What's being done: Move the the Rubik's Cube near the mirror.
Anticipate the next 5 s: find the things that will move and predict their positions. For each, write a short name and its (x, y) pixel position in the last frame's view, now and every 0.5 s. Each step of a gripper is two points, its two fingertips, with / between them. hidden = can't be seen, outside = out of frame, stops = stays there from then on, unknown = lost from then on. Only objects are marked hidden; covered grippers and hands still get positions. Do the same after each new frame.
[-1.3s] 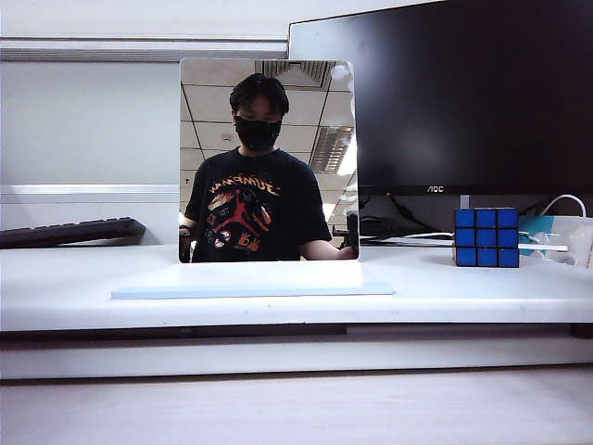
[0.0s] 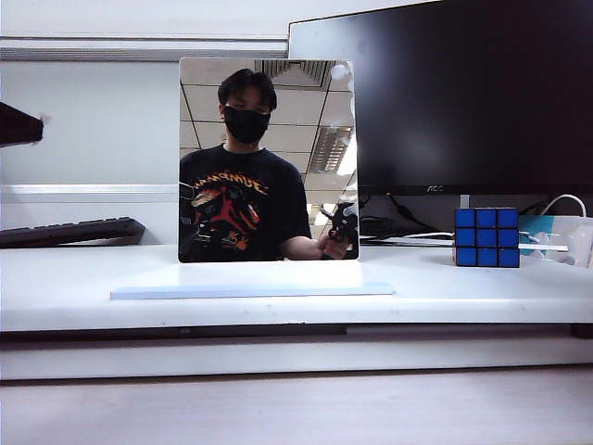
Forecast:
Rubik's Cube: (485, 237) (485, 237) (485, 237) (484, 235) (471, 220) (405, 190) (323, 208) (277, 235) (279, 243) stops
robot's left gripper: (50, 132)/(50, 131) (50, 132)/(50, 131) (50, 132)/(50, 132) (50, 132)/(50, 131) (50, 132)/(50, 131) (50, 132)/(50, 132) (50, 132)/(50, 132) (50, 132)/(50, 131) (50, 132)/(50, 131) (47, 133)/(47, 133) outside
robot's right gripper: outside (445, 112)/(540, 120) (431, 175)/(518, 178) (437, 214)/(519, 219) (458, 233)/(510, 238) (390, 156)/(449, 163) (229, 190)/(283, 204) (237, 224)/(292, 232) (239, 230)/(295, 240) (228, 162)/(310, 181) outside

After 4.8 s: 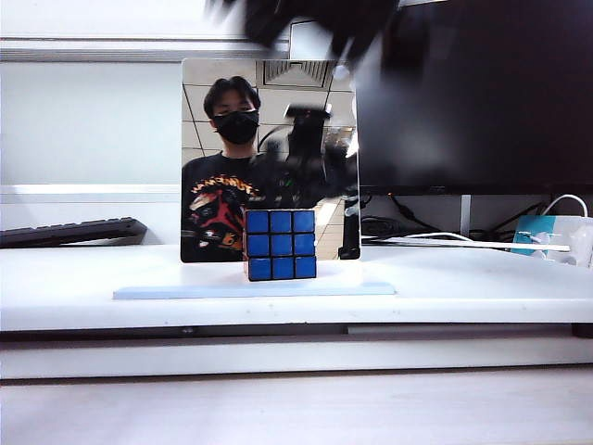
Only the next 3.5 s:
robot's right gripper: (281, 47)/(343, 60) outside outside outside outside outside outside outside

